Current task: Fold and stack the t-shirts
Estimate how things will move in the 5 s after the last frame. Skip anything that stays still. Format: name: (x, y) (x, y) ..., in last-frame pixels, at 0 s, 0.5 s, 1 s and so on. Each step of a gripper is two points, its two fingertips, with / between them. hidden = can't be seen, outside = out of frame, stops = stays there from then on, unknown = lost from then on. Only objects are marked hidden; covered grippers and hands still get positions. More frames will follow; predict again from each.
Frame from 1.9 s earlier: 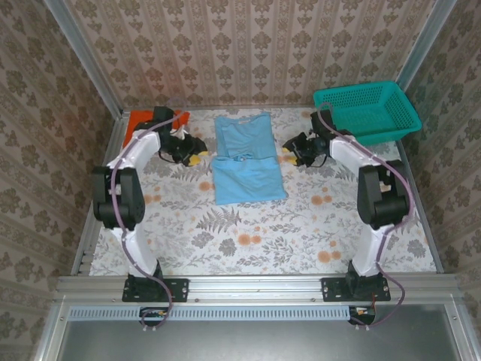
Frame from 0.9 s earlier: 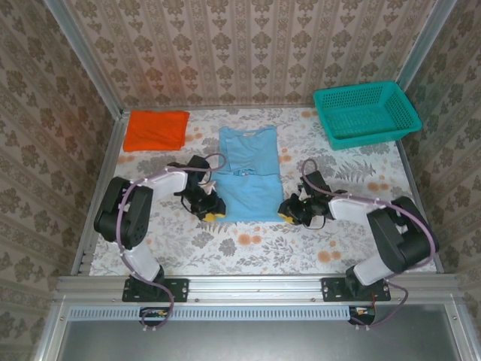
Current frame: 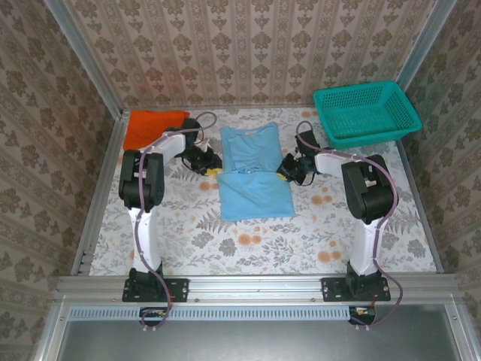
light blue t-shirt: (254, 174) (256, 174) (256, 174) (256, 174) (256, 173) (256, 175) (257, 188) (255, 193) (253, 179) (250, 171) (250, 172)
robot's left gripper: (217, 173)/(221, 171) (212, 160)/(222, 155) (219, 226)/(228, 219) (228, 223)/(234, 216) (228, 222)/(233, 217) (227, 211)/(227, 211) (223, 233)/(223, 233) (228, 212)/(228, 212) (228, 158)/(228, 158) (217, 147)/(222, 136) (243, 178)/(249, 173)
robot's right gripper: (278, 174)/(279, 176) (281, 164)/(290, 173) (294, 204)/(304, 210) (291, 213)/(299, 217) (292, 213)/(297, 215) (292, 211)/(293, 211) (290, 242)/(291, 242) (290, 215)/(291, 216) (280, 152)/(281, 153) (282, 146)/(289, 151) (268, 180)/(271, 183)

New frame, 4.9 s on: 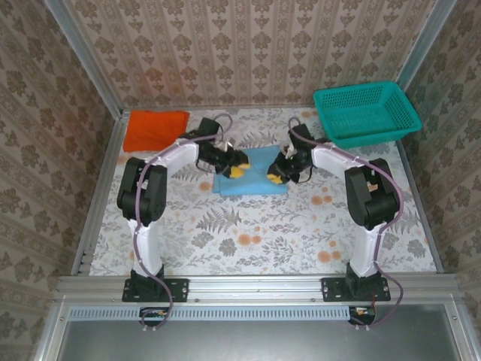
light blue t-shirt: (250, 171) (250, 173) (250, 173) (252, 174) (258, 175) (252, 167) (231, 148) (210, 133) (188, 128) (167, 123) (156, 135)
robot's left gripper: (243, 172)/(249, 167) (230, 197)/(236, 193) (222, 173)/(234, 166) (214, 172)/(227, 167) (234, 174)/(245, 172) (235, 161)/(235, 161) (217, 131)/(217, 131) (191, 124)/(191, 124) (170, 111)/(170, 111) (151, 110)/(151, 110) (113, 107)/(139, 109)
robot's right gripper: (269, 176)/(272, 179) (271, 192)/(276, 195) (275, 182)/(284, 189) (275, 174)/(284, 180) (278, 175)/(287, 181) (284, 178)/(293, 185) (294, 187)/(302, 194) (297, 194)/(305, 202) (296, 194)/(303, 201) (292, 193)/(299, 200) (290, 185)/(298, 193)

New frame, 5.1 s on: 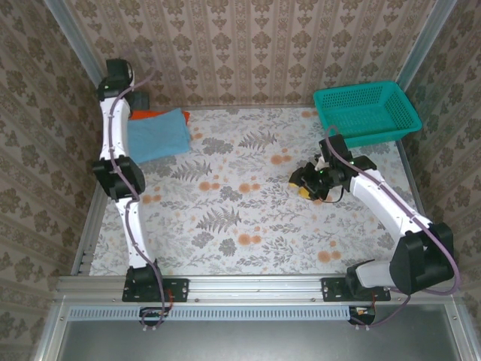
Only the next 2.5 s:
robot's left gripper: (113, 103)/(140, 103) (142, 144)/(166, 134) (122, 199)/(148, 187) (136, 186)/(161, 180) (141, 170)/(167, 167) (145, 174)/(170, 173)
robot's right gripper: (290, 184)/(298, 192) (314, 163)/(339, 175) (336, 175)/(365, 179) (335, 180)/(363, 184) (327, 166)/(353, 168) (320, 175)/(347, 174)

